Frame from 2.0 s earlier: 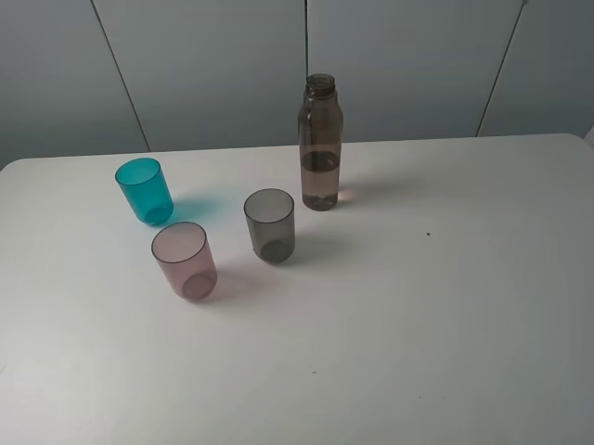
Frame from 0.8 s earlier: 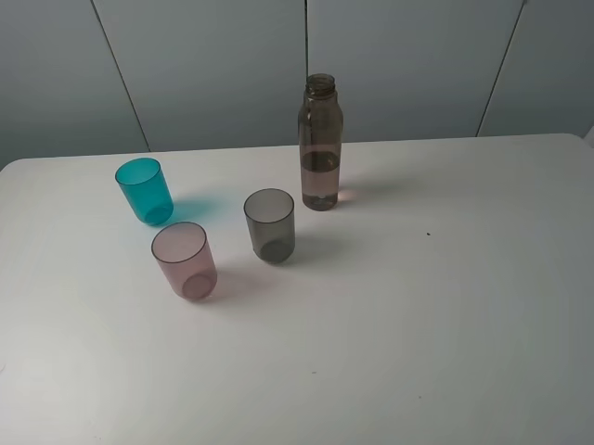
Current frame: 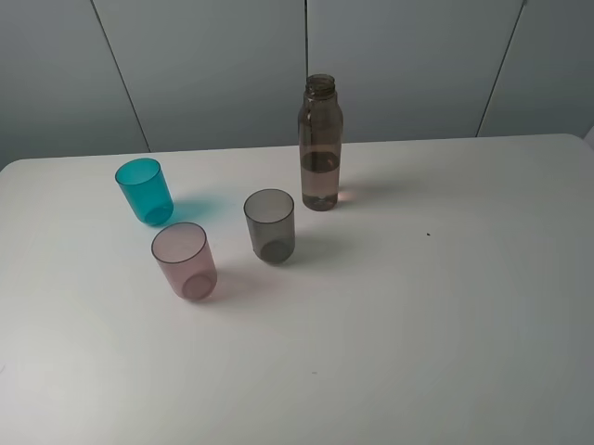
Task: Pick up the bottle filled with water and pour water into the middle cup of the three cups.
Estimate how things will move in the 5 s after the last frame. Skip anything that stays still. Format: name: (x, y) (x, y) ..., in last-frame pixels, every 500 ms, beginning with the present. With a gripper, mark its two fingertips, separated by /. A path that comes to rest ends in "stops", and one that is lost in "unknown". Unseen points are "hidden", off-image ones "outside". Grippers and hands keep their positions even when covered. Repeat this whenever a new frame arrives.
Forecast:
black robot gripper: outside outside (419, 92)/(420, 87) (339, 165)/(342, 159) (327, 191)/(331, 186) (314, 178)/(331, 172) (303, 172)/(329, 163) (293, 165)/(327, 154) (285, 160)/(325, 148) (280, 156)/(322, 143) (278, 154)/(321, 141)

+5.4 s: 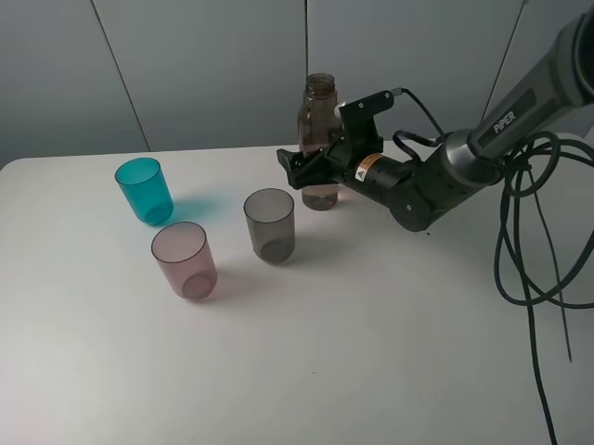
brown translucent water bottle: (320, 145) (320, 145) (320, 145) (317, 146) (302, 132) (247, 108) (210, 111) (198, 127) (195, 133) (183, 132) (182, 137)
black robot gripper: (278, 153)/(321, 141) (278, 149)/(321, 138) (278, 148)/(319, 137) (281, 146)/(317, 137) (271, 136)/(304, 124) (215, 122)/(247, 95) (182, 133)/(207, 94) (183, 154)/(193, 104) (185, 160)/(186, 106) (176, 159)/(174, 104) (175, 166)/(174, 112)

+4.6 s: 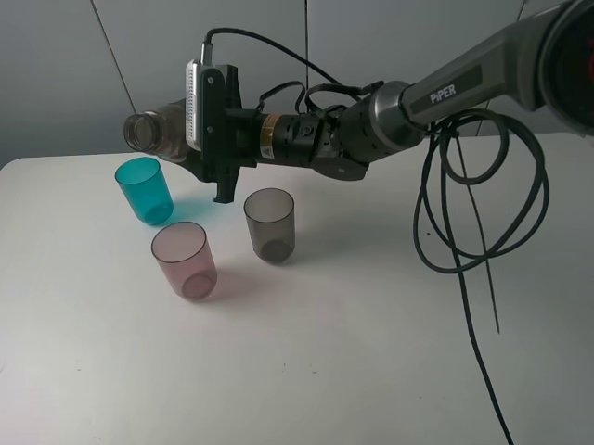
brown translucent water bottle: (180, 131) (183, 138) (184, 146) (185, 156) (188, 159) (193, 160) (197, 159) (198, 157) (198, 156) stops
black robot gripper: (174, 159)/(172, 104) (175, 168)/(175, 113) (175, 176)/(175, 121) (182, 185)/(163, 133) (191, 186)/(160, 139) (200, 184)/(162, 140) (207, 179)/(165, 139) (208, 175)/(164, 140) (209, 173)/(164, 140) (210, 170)/(163, 140) (211, 164)/(162, 139)

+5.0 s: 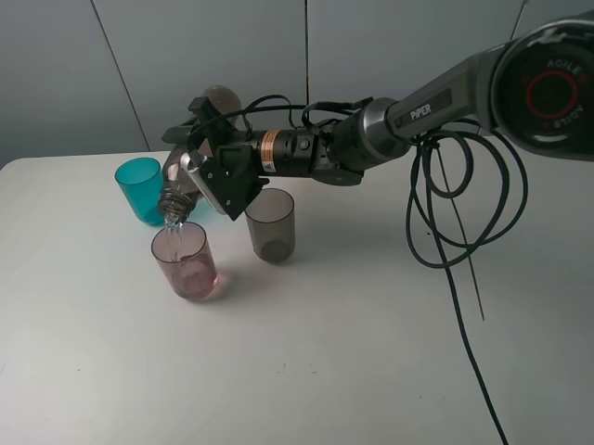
brown translucent water bottle: (199, 152) (199, 150) (198, 150) (197, 151) (196, 150) (192, 138) (191, 139) (204, 106) (265, 62) (377, 78) (399, 109)
black robot gripper: (211, 164)/(162, 139) (211, 159)/(162, 139) (210, 156)/(161, 140) (209, 155)/(159, 143) (208, 153)/(157, 143) (204, 142)/(152, 131) (202, 150)/(153, 126) (193, 125)/(182, 89) (231, 78)/(263, 49) (341, 84)/(378, 68) (366, 114)/(401, 97)

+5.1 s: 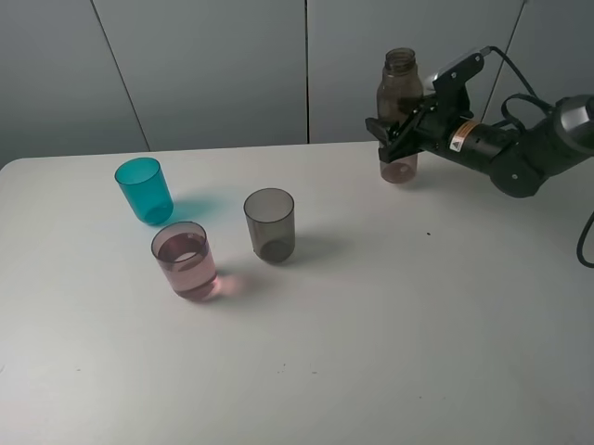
brown translucent water bottle: (399, 118) (400, 128) stops
black robot gripper: (367, 122)/(401, 105) (368, 131)/(402, 116) (364, 132)/(408, 117) (378, 149)/(425, 131) (465, 94)/(490, 81) (548, 35)/(551, 28) outside outside outside outside outside

